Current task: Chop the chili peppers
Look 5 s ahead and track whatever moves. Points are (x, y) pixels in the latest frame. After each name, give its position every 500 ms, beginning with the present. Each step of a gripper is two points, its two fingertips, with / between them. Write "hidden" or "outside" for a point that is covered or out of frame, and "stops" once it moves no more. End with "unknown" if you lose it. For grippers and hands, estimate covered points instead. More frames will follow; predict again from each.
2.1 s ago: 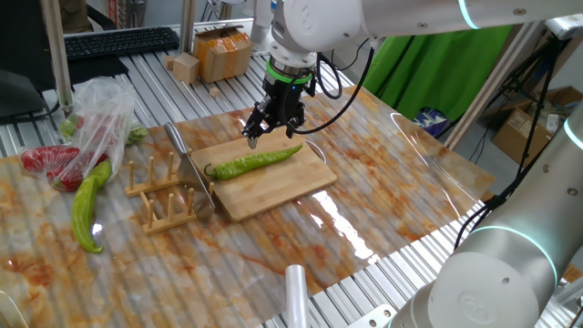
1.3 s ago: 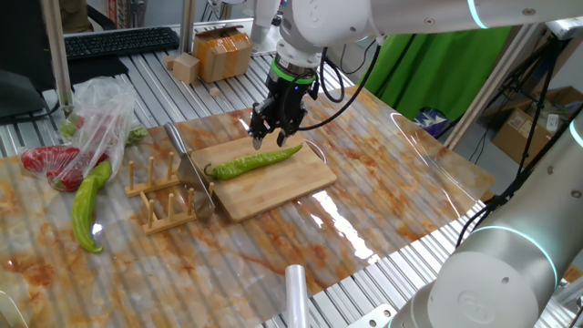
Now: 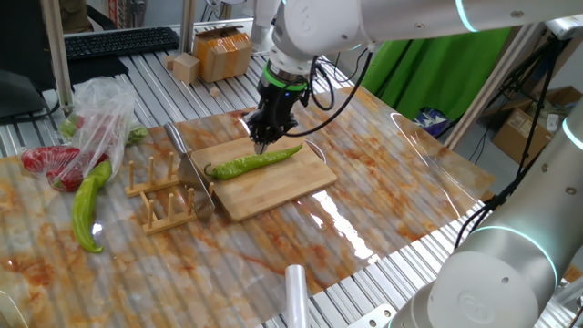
gripper: (256, 152)/(256, 152) (243, 153)/(245, 153) (228, 152)/(239, 152) (208, 150)/(238, 153) (197, 151)/(231, 154) (196, 150)/(230, 154) (196, 151)/(230, 154) (196, 150)/(230, 155) (193, 148)/(233, 153) (193, 149)/(235, 152) (195, 152)/(229, 155)

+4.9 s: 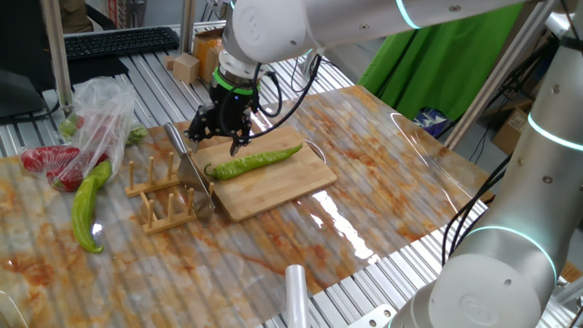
gripper: (196, 151)/(230, 153) (188, 157)/(221, 160) (181, 166)/(214, 169) (177, 173)/(208, 176) (179, 178)/(203, 180) (179, 180)/(203, 181) (178, 180)/(202, 182) (183, 181)/(197, 182) (189, 181)/(190, 181) stops

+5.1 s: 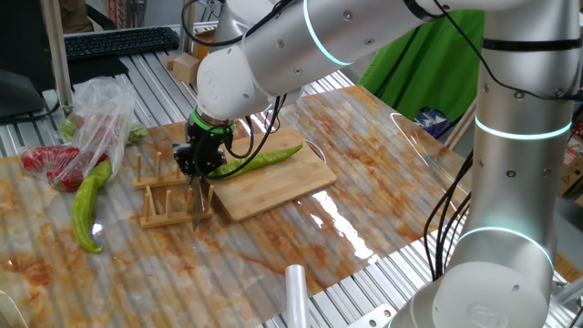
steel cleaver: (195, 181) (195, 181) (194, 176) (194, 171) (195, 169) (195, 165) (196, 159) (199, 149) (205, 140) (210, 130) (224, 131)
gripper: (189, 181)/(190, 181) (189, 181)/(190, 181) (188, 176)/(189, 176) (187, 173)/(187, 173) (187, 171)/(188, 171) (188, 167)/(188, 167) (189, 159)/(189, 159) (192, 151)/(193, 151) (198, 139)/(199, 139) (204, 134)/(204, 134) (216, 130)/(216, 130)

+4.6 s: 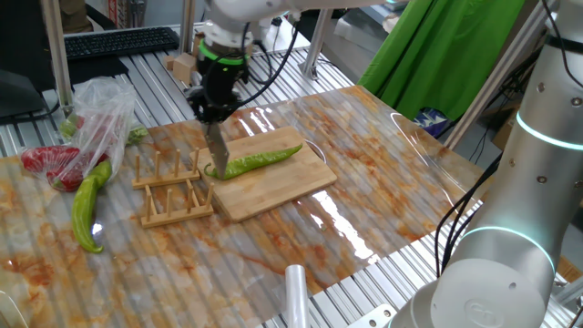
steel cleaver: (212, 129) (226, 132) (235, 134) (236, 136) (237, 138) (233, 144) (229, 149) (226, 152) (226, 152) (225, 153) (223, 158)
gripper: (206, 132)/(207, 132) (219, 132)/(220, 132) (231, 137)/(231, 137) (233, 139)/(233, 139) (230, 140)/(231, 140) (224, 143)/(225, 143) (217, 148)/(218, 148) (217, 150)/(217, 150) (217, 151)/(218, 151) (216, 150)/(217, 150) (213, 156)/(213, 155)

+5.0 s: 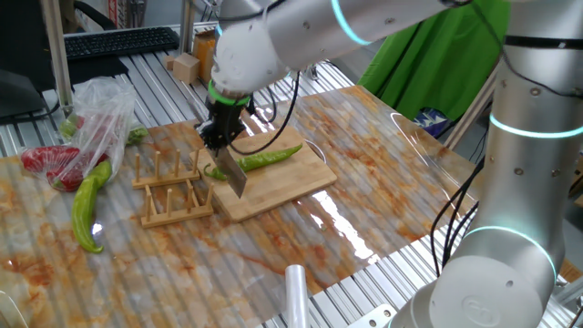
steel cleaver: (223, 158) (219, 160) (215, 162) (216, 164) (216, 162) (217, 156) (219, 148) (220, 137) (220, 131) stops
gripper: (215, 154)/(215, 153) (210, 161)/(210, 161) (207, 160)/(207, 160) (207, 161)/(208, 161) (210, 159)/(210, 159) (210, 156)/(210, 156) (211, 151)/(211, 151) (211, 141)/(211, 141) (210, 133)/(210, 133) stops

